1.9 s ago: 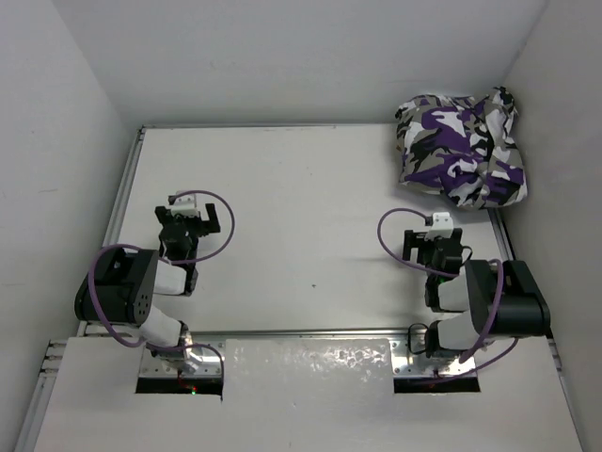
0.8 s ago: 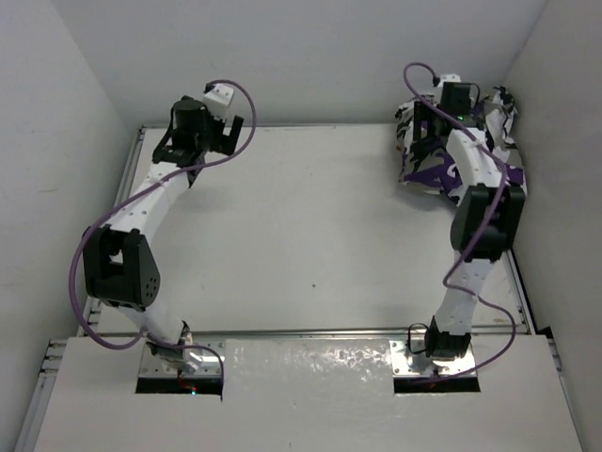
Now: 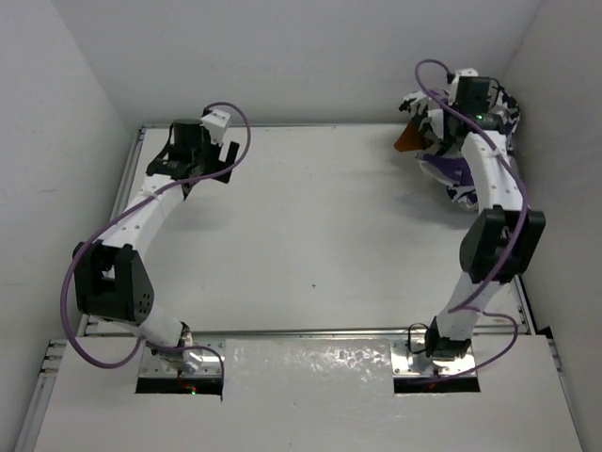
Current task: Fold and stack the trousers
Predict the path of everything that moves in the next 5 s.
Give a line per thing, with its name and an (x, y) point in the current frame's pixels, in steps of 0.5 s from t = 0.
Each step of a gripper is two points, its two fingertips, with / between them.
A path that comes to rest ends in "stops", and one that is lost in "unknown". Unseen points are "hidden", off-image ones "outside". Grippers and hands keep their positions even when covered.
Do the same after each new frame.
purple camouflage trousers: (463, 144) (450, 171) (438, 195) (438, 195) (438, 195) (407, 154) (273, 162) (250, 184) (259, 200) (257, 198) (258, 194)
robot's left gripper: (195, 156)/(225, 167) (200, 156)/(230, 165) (193, 147)/(225, 153) (192, 156)/(224, 162) (193, 164)/(224, 170) (189, 165)/(221, 170) (116, 135)/(152, 129) (115, 142)/(149, 140) (110, 212)/(143, 210) (115, 215)/(145, 210) (140, 211)/(140, 211)
robot's right gripper: (456, 131)/(456, 131) (511, 47)/(511, 47) outside (393, 186)/(426, 188) (394, 233)/(398, 232) (365, 118)/(367, 117) (245, 70)/(247, 68) (315, 125)/(344, 119) (343, 196)/(363, 195) (333, 197)/(356, 205) (338, 186)/(338, 186)

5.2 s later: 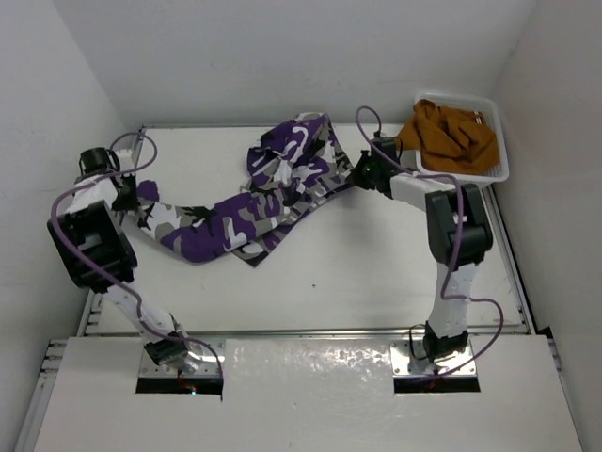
purple camouflage trousers: (259, 193) (248, 183) (242, 179) (234, 178) (245, 180) (294, 208) (302, 224) (304, 227) (304, 227) (305, 226) (284, 186)
robot's left gripper: (135, 207)/(135, 207) (103, 137)/(103, 137) (112, 129)/(112, 129) (107, 129)/(107, 129) (85, 114)/(85, 114) (66, 85)/(66, 85) (127, 183)/(127, 183) (128, 190)/(128, 190) (130, 194)/(130, 194) (128, 193)/(128, 193) (100, 113)/(100, 113)
robot's right gripper: (350, 177)/(350, 177) (397, 130)/(398, 130) (348, 176)/(374, 181) (336, 205)/(336, 205) (369, 160)/(369, 160) (399, 116)/(399, 116) (366, 141)/(392, 140) (383, 231)/(406, 234) (379, 238)/(400, 252) (385, 242)/(385, 242) (314, 117)/(314, 117)

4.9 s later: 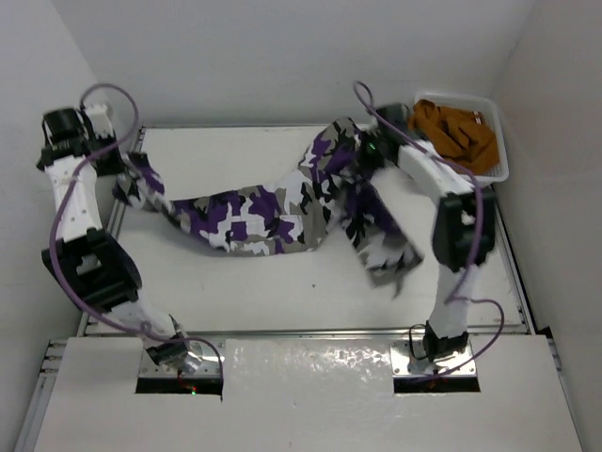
purple camouflage trousers: (287, 203) (274, 129) (267, 154) (265, 213) (265, 213) (273, 202) (270, 188) (308, 215) (337, 254) stops
robot's left gripper: (123, 167)/(123, 167) (34, 38)/(34, 38) (81, 92)/(81, 92) (81, 96)/(81, 96) (79, 98)/(79, 98) (76, 98)/(76, 98) (3, 84)/(3, 84) (98, 169)/(98, 169) (128, 269)/(132, 270) (80, 222)/(98, 230) (276, 217)/(288, 232)
robot's right gripper: (352, 167)/(352, 167) (341, 31)/(341, 31) (346, 173)/(346, 173) (349, 191)/(365, 193) (360, 203)/(360, 203) (335, 150)/(335, 150) (337, 85)/(337, 85) (469, 230)/(469, 230) (484, 258)/(509, 282) (399, 176)/(423, 175) (392, 213)/(413, 216)

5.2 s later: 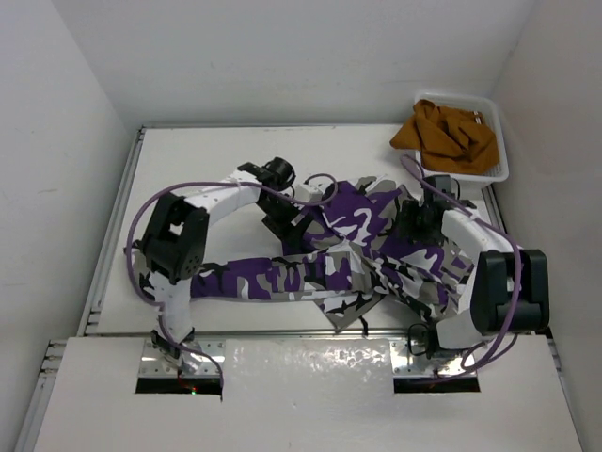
purple camouflage trousers: (339, 256) (337, 252) (313, 220) (298, 221) (297, 221) (296, 221) (287, 218) (278, 219) (278, 224) stops
robot's left gripper: (283, 237)/(296, 250) (285, 240)/(285, 240) (213, 105)/(213, 105) (178, 182)/(194, 202) (74, 158)/(108, 157) (120, 210)/(147, 206) (136, 224)/(136, 224) (114, 198)/(125, 199) (92, 216)/(111, 215) (113, 256)/(117, 255) (125, 248)/(134, 245)
robot's right gripper: (400, 238)/(422, 243) (403, 260)/(425, 267) (389, 236)/(409, 239) (385, 235)/(407, 237) (418, 221)/(441, 232) (398, 264)/(422, 286) (406, 254)/(406, 254) (418, 234)/(418, 234) (439, 217)/(439, 217) stops

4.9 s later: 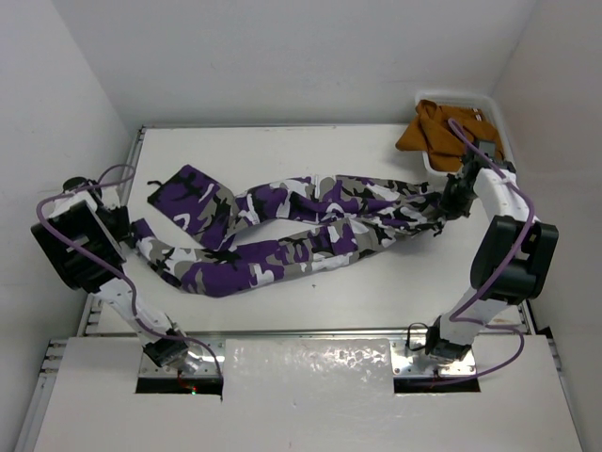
purple camouflage trousers: (275, 227) (275, 226) (268, 209) (273, 223) (274, 231) (274, 232) (274, 232) (274, 232) (279, 232) (291, 232) (303, 231)
robot's left gripper: (123, 249)/(132, 246) (136, 241)/(136, 241) (68, 232)/(68, 232) (84, 293)/(84, 293) (51, 268)/(69, 268) (95, 270)/(116, 270) (107, 282)/(112, 282) (109, 291)/(112, 290) (100, 239)/(100, 239) (93, 209)/(93, 210) (99, 285)/(101, 285)
robot's right gripper: (438, 218)/(438, 218) (437, 221)/(437, 221) (440, 215)/(440, 215) (448, 230)/(448, 230) (448, 241)/(448, 241) (447, 240)/(447, 240) (447, 240)/(447, 240) (447, 239)/(447, 239) (447, 216)/(447, 216) (456, 221)/(456, 221) (453, 269)/(466, 282)

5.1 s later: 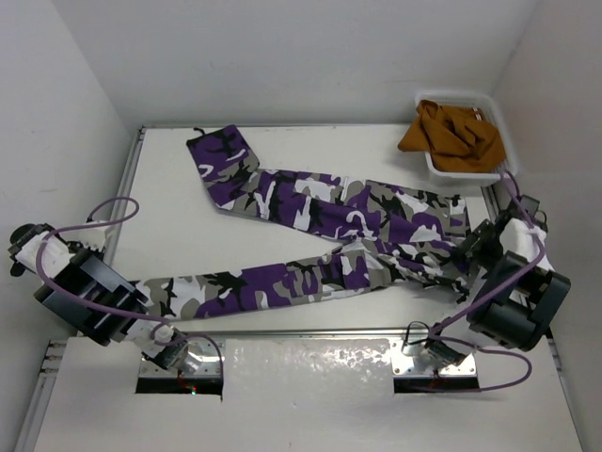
purple camouflage trousers: (307, 231) (305, 229) (301, 227) (301, 219) (302, 226) (303, 232) (303, 232) (303, 232) (303, 232) (301, 237) (297, 241)
robot's left gripper: (100, 283)/(100, 283) (95, 270)/(95, 270) (89, 258)/(89, 258) (96, 236)/(97, 236) (97, 201)/(99, 201) (66, 286)/(95, 295) (107, 229)/(129, 244) (166, 166)/(187, 172) (195, 160)/(216, 165) (162, 174)/(184, 185) (136, 176)/(162, 179)
robot's right gripper: (460, 257)/(479, 274) (370, 210)/(387, 197) (350, 264)/(357, 252) (367, 244)/(367, 244) (372, 239)/(372, 239) (361, 296)/(368, 279) (383, 231)/(383, 231) (427, 254)/(428, 255) (441, 220)/(442, 221) (442, 230)/(442, 230) (455, 234)/(459, 238)

